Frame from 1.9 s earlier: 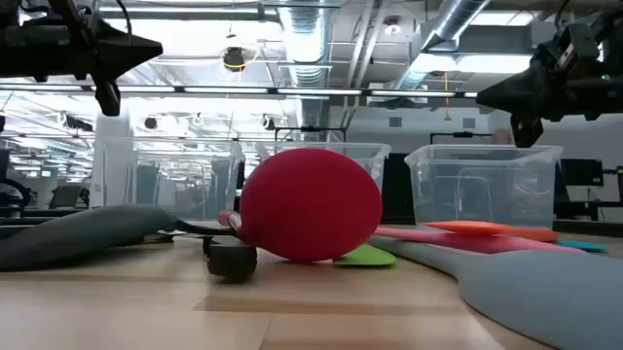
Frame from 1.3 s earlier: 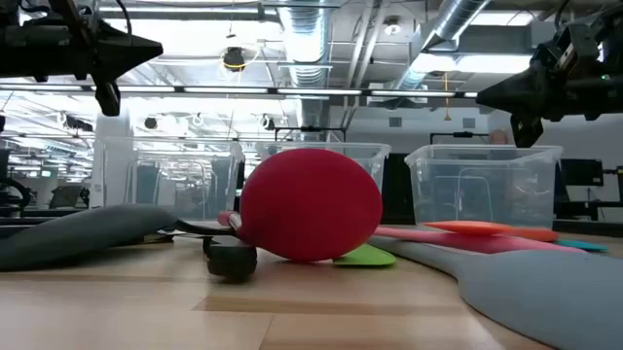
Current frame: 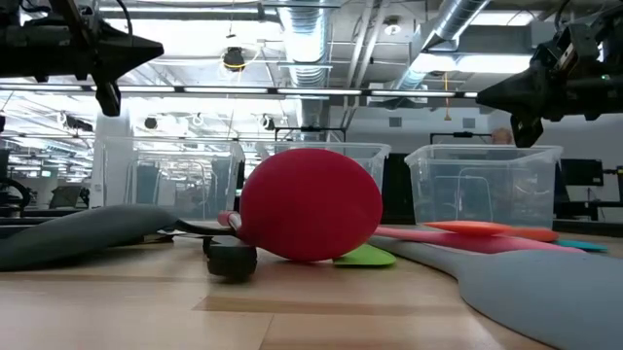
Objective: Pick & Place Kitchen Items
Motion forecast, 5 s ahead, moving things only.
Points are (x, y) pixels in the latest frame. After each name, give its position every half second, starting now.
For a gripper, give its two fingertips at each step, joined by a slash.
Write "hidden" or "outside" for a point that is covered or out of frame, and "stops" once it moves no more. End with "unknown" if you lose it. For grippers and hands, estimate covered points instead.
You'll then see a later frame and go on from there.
robot's left gripper: (162, 49)/(162, 49) (162, 47)/(162, 47) (162, 45)/(162, 45) (162, 45)/(162, 45) (189, 8)/(189, 8) (169, 141)/(169, 141) (119, 165)/(124, 163) (85, 175)/(98, 178) (57, 208)/(69, 210) (32, 230)/(43, 235) (24, 236)/(32, 239)
robot's right gripper: (475, 100)/(474, 102) (476, 71)/(476, 73) (473, 32)/(472, 40) (401, 48)/(402, 55) (414, 8)/(413, 16) outside (432, 5)/(431, 12) (435, 9)/(434, 15) stops

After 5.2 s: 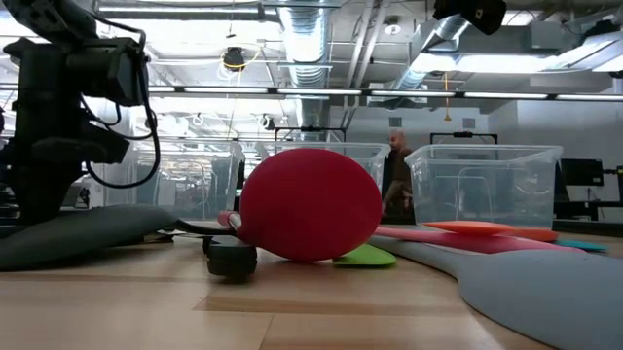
black knife: (44, 223) (44, 223) (53, 199) (104, 124) (171, 53) (197, 70) (213, 88) (196, 120) (185, 149) (179, 162) (175, 167)
robot's left gripper: (25, 237)/(31, 239) (45, 226)/(49, 226) (88, 204)/(92, 202) (156, 132)/(159, 124) (221, 13)/(220, 4) (227, 30)/(228, 25) (221, 67)/(224, 65) (207, 95)/(210, 94) (204, 132)/(207, 132) (195, 151)/(198, 151) (195, 151)/(198, 151)

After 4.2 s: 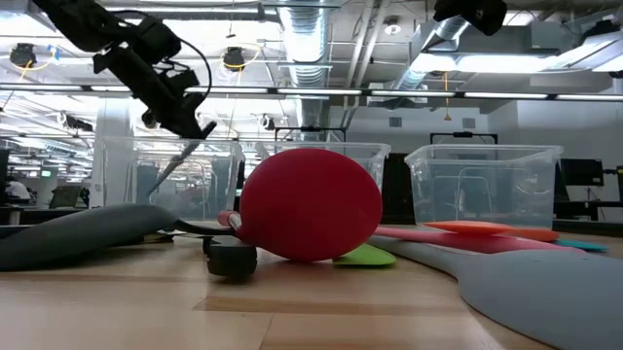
black knife: (181, 158) (177, 164) (174, 169) (170, 175) (163, 196) (158, 205) (147, 202) hidden hidden hidden hidden
clear plastic bin: (169, 181) (168, 181) (167, 180) (166, 180) (168, 177) (163, 161) (153, 148) (161, 158) (163, 174) stops
robot's left gripper: (200, 141)/(203, 141) (195, 151)/(198, 151) (194, 152)/(197, 152) (186, 163)/(190, 163) (186, 163)/(192, 163) (186, 131)/(199, 129) (190, 95)/(199, 90) (194, 135)/(202, 133) (197, 137)/(207, 134) (193, 141)/(205, 137) (191, 99)/(201, 90)

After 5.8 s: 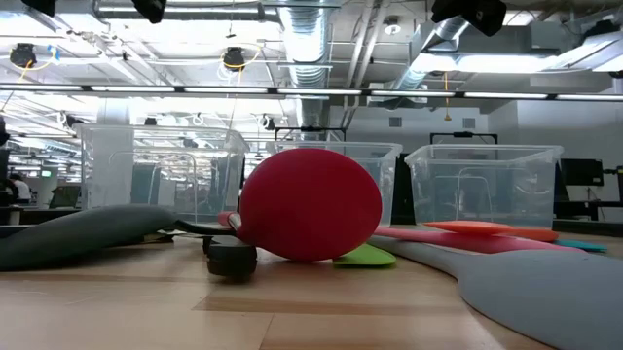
robot's left gripper: outside outside outside (235, 43)/(214, 12) (237, 90)/(215, 67) (224, 117)/(200, 97) (218, 121)/(191, 102) (217, 131)/(194, 118) (237, 114)/(213, 100) (258, 168)/(232, 163) (262, 184)/(222, 182)
robot's right gripper: (433, 13)/(433, 19) (434, 13)/(434, 19) (434, 13)/(434, 19) (434, 13)/(434, 19) (436, 32)/(436, 37) stops

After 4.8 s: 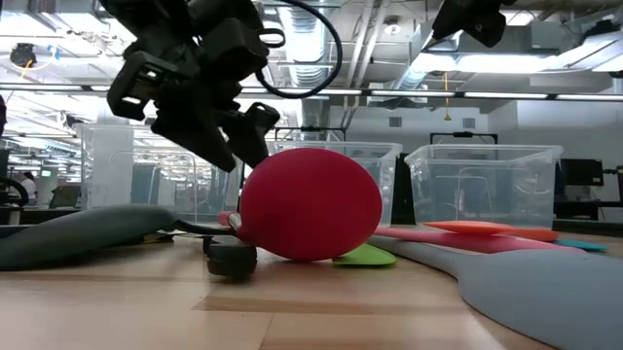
red spoon with metal shaft: (300, 207) (300, 207) (294, 208) (292, 142) (291, 77) hidden hidden hidden (230, 2) (236, 1) hidden
black-handled steel knife: (230, 256) (230, 256) (216, 256) (209, 256) (202, 256) stops
robot's left gripper: (268, 173)/(235, 168) (255, 223)/(211, 224) (245, 235)/(219, 235) (239, 229)/(235, 229) (261, 130)/(257, 130) outside outside outside outside outside outside
robot's right gripper: (434, 31)/(434, 36) (434, 31)/(434, 37) (434, 32)/(435, 37) (435, 32)/(435, 37) (434, 32)/(434, 37) outside/(408, 0) outside outside outside outside outside

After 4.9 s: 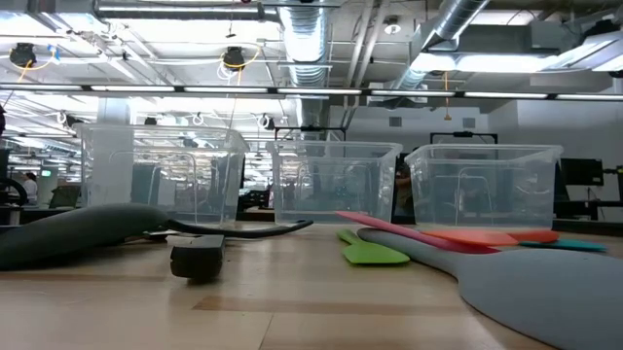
red spoon with metal shaft: hidden hidden hidden hidden hidden (355, 90) (356, 133) (352, 145) (347, 164) (350, 175) (353, 175)
robot's right gripper: outside outside outside outside (379, 35)/(382, 34) (402, 110)/(402, 107) (408, 131)/(406, 128) (404, 137)/(402, 134) (398, 147)/(395, 144) (400, 149)/(395, 143) (386, 119)/(380, 107)

